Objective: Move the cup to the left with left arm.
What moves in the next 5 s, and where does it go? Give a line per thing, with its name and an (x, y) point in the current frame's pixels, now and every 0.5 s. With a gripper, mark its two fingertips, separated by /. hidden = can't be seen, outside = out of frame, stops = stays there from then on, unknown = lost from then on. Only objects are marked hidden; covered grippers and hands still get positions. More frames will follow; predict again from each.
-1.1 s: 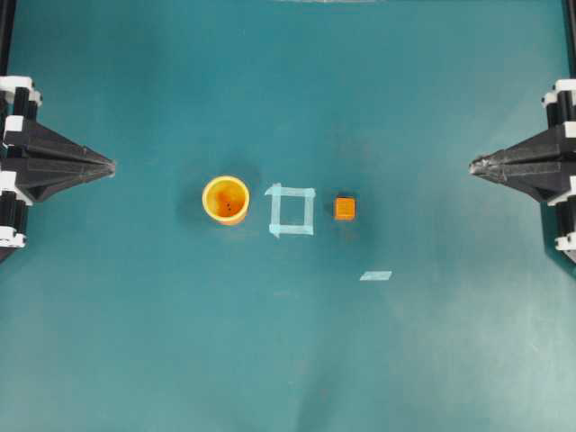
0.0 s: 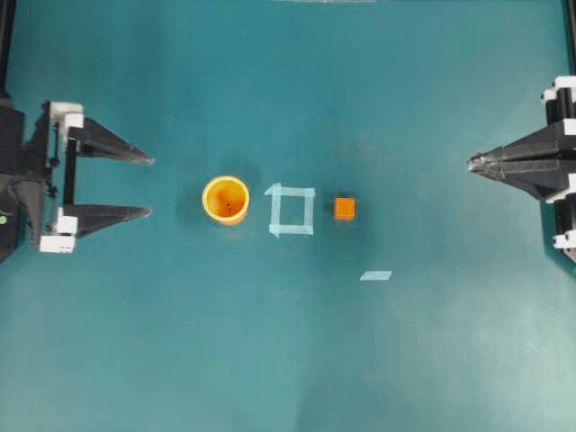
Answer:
orange cup: (226, 201) (226, 201) (226, 201) (232, 201) (238, 201) (243, 200) (226, 196) (180, 197) (123, 200) (95, 202) (87, 204)
robot's left gripper: (150, 151)/(148, 212) (177, 166)/(175, 221) (205, 167)/(205, 220) (225, 167)/(225, 222) (245, 175)/(245, 230) (255, 177)/(255, 226) (252, 170)/(252, 220) (195, 180)/(193, 231) (141, 179)/(137, 231) (109, 178)/(104, 230) (108, 183)/(102, 235)
robot's right gripper: (484, 178)/(482, 155) (485, 176)/(483, 153) (490, 172)/(489, 148) stops

